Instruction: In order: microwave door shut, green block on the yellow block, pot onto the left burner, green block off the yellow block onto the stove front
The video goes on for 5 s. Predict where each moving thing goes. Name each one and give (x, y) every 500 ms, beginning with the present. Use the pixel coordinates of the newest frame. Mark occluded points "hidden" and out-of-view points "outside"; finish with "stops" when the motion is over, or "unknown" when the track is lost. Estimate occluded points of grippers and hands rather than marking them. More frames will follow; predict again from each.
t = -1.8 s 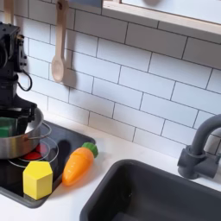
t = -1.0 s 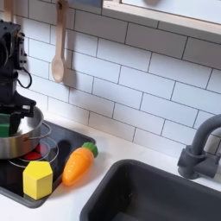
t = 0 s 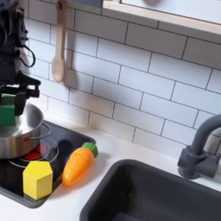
green block: (6, 110) (3, 109) (1, 110) hidden hidden hidden hidden hidden (2, 134) (11, 139) (16, 144)
gripper: (8, 104) (1, 99) outside outside outside outside outside outside outside (3, 128) (16, 133)

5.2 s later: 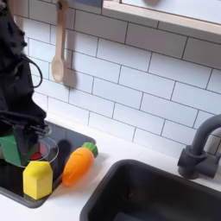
green block: (18, 147) (16, 160) (15, 164) (16, 163) (23, 161) (26, 160) (29, 160) (32, 161) (34, 161) stops
gripper: (15, 137) (12, 150) (11, 155) (12, 155) (18, 153) (23, 153) (24, 153) (28, 155) (32, 157) (32, 159) (33, 148)

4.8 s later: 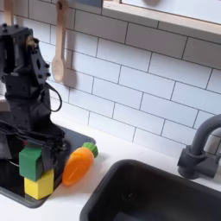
gripper: (32, 154) (36, 140) (35, 132) (27, 106) (19, 95) (11, 94) (5, 100) (4, 109) (3, 120) (4, 122) (5, 122)

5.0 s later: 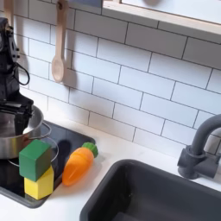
steel pot: (17, 130) (16, 130) (16, 130) (13, 128) (10, 124) (6, 121) (4, 118) stops
gripper: (5, 122) (2, 123) outside outside outside outside outside outside outside outside outside

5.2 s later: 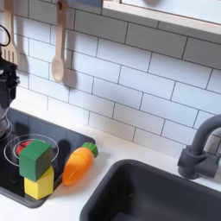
gripper: outside outside outside outside outside outside outside outside outside (39, 157) (59, 166)

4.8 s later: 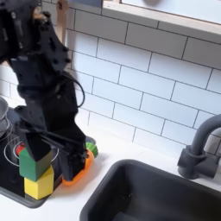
green block: (35, 160) (35, 160) (35, 160) (35, 160) (35, 160) (35, 160) (34, 160) (30, 158) (24, 160) (14, 167) (3, 173)
gripper: (55, 160) (59, 180) (47, 199) (55, 198) (67, 194) (72, 192) (77, 180) (68, 156) (52, 142) (41, 132) (41, 119)

